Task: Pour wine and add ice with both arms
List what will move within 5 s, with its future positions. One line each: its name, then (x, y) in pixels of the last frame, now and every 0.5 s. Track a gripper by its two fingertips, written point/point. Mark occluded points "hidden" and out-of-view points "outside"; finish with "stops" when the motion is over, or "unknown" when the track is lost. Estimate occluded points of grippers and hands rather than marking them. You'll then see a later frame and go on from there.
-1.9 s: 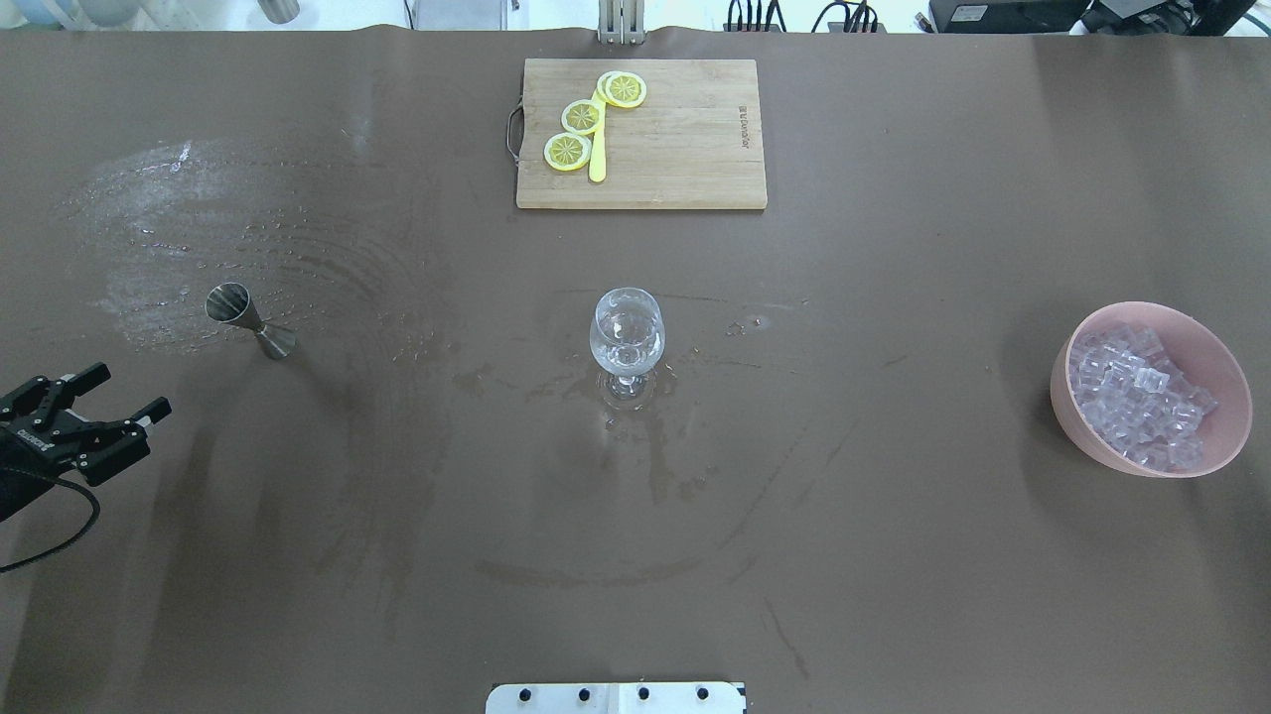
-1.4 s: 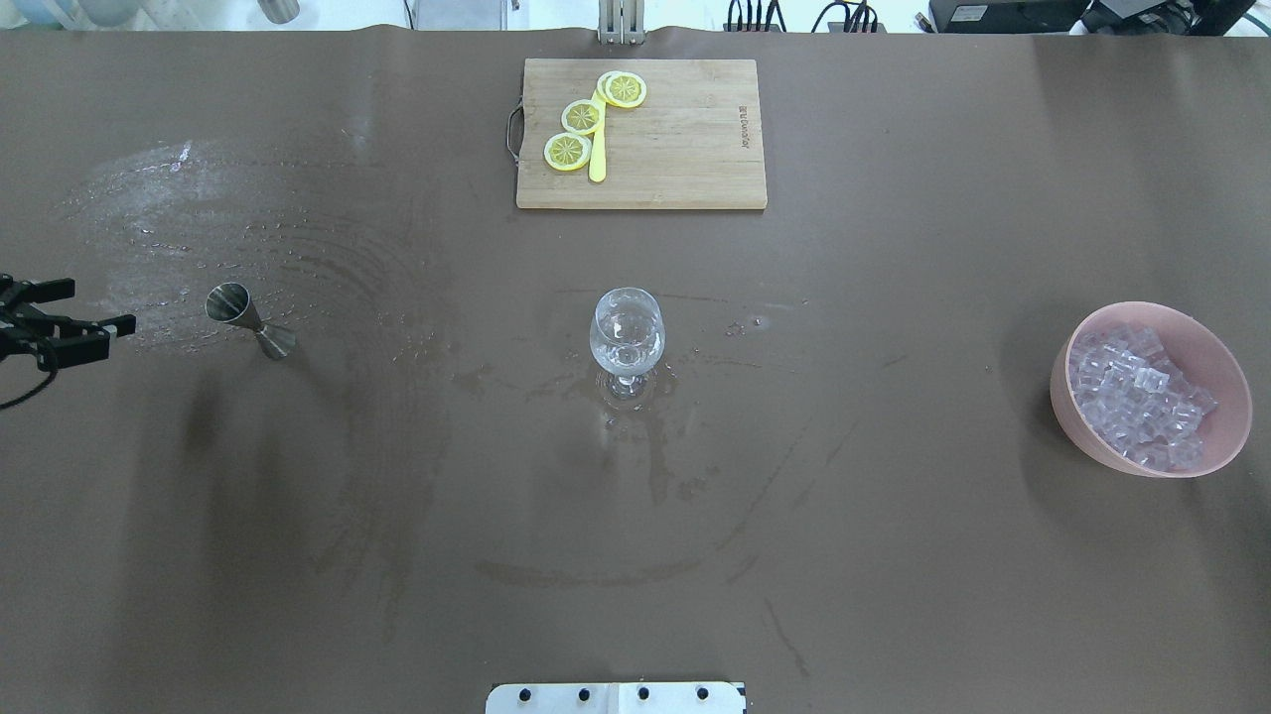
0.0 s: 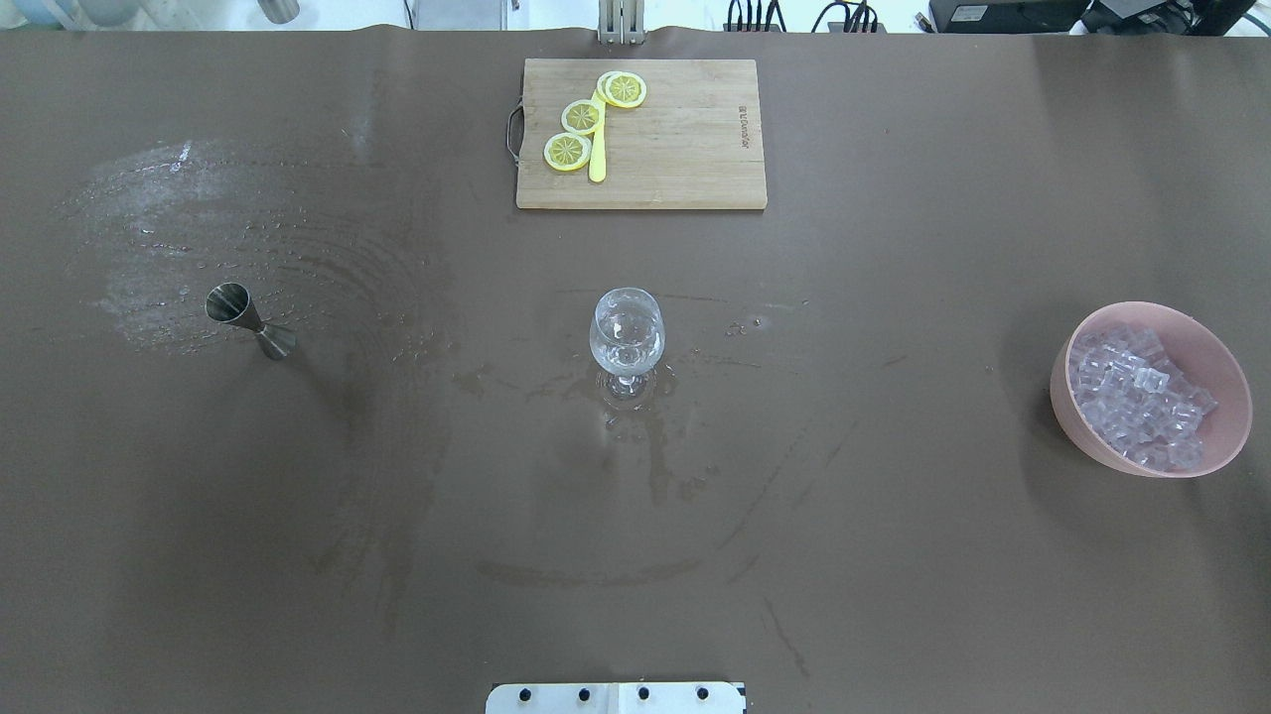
clear ice cube: (1150, 381) (1150, 381) (1150, 381) (1150, 381) (1150, 381) (1150, 381) (1147, 381) (1143, 381) (1140, 379) (1102, 346) (1028, 282)
robot's right gripper: outside outside outside (1264, 267)/outside (1167, 317)/(1248, 323) (1117, 356)/(1196, 364) (1132, 374)/(1187, 378) (1132, 381)/(1177, 384) (1140, 382)/(1165, 384) (1126, 361)/(1149, 362) (1036, 272)/(1057, 273)

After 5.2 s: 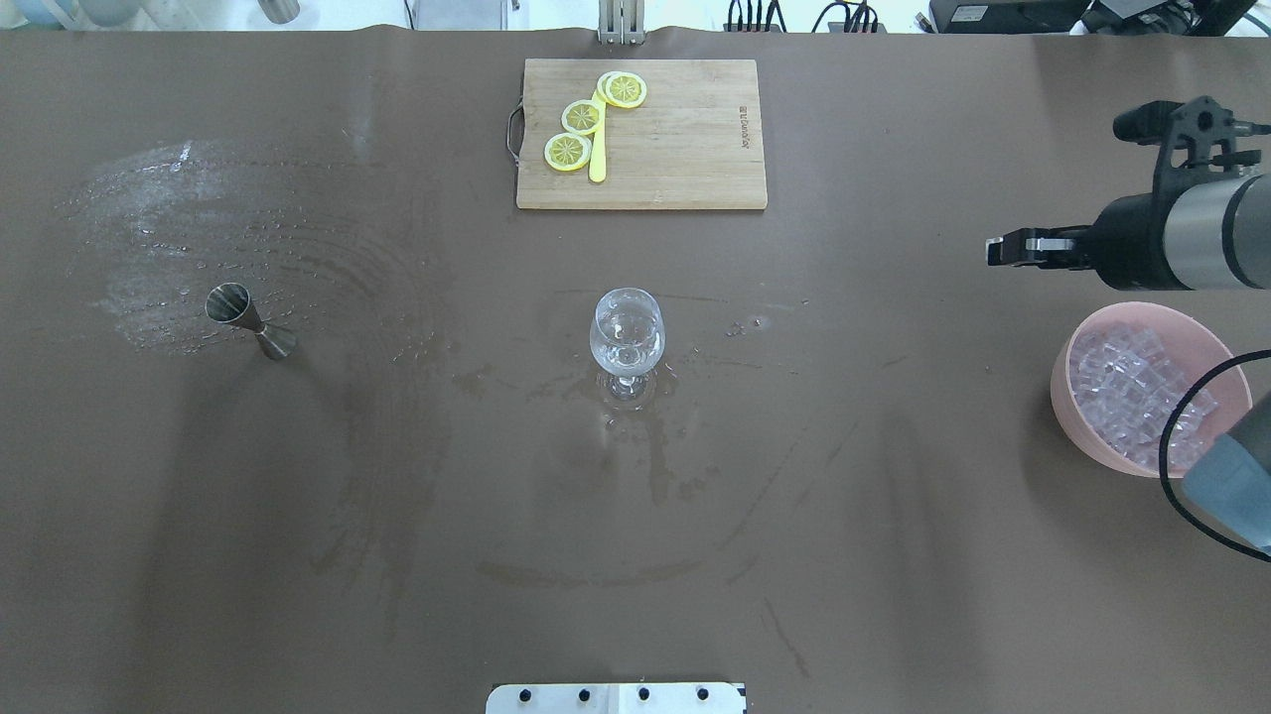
clear ice cube: (995, 254) (879, 254) hidden hidden hidden hidden hidden hidden (628, 335) stops
robot's right gripper: (987, 254)/(1008, 255) (843, 249)/(866, 251) (751, 288)/(776, 292) (682, 317)/(709, 323) (634, 324)/(661, 329) (617, 313)/(644, 318) (621, 312)/(648, 316) (609, 306)/(657, 312) (591, 293)/(685, 304) (706, 217)/(799, 220) (942, 167)/(1033, 151)

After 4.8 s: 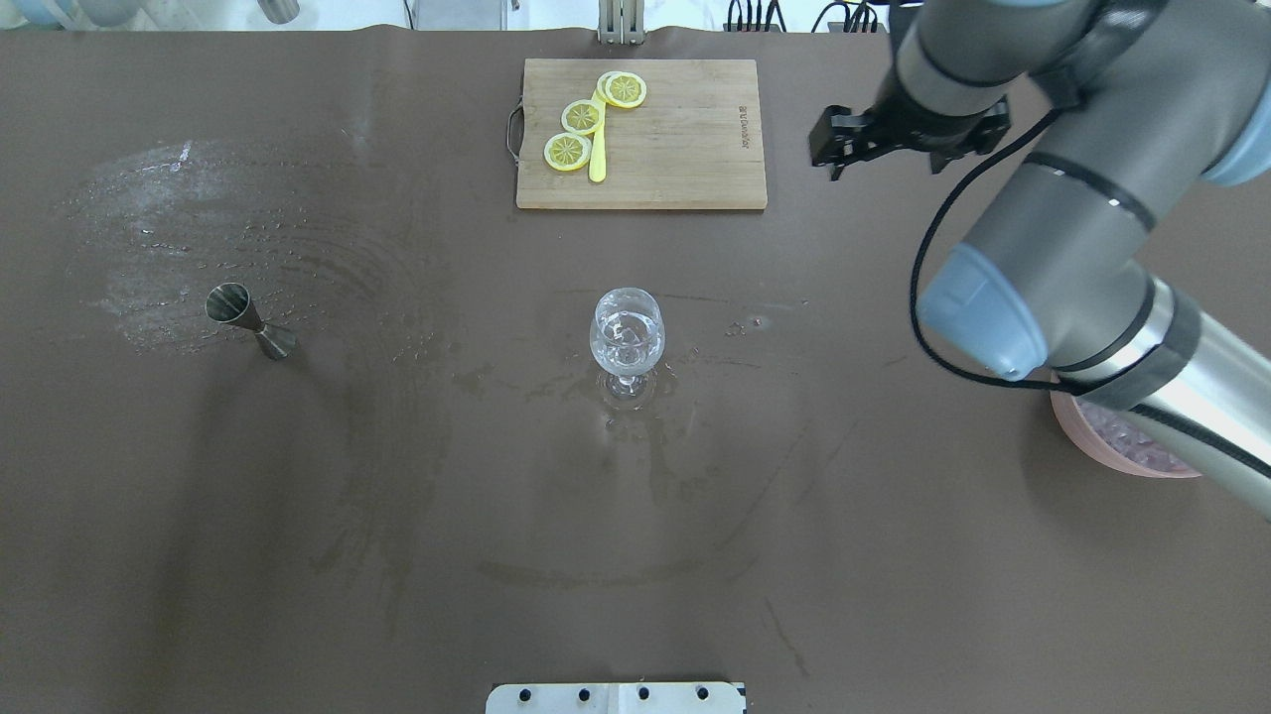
robot's right gripper: (844, 173)/(936, 165) (1089, 181)/(1177, 157) outside outside outside outside outside outside outside stops

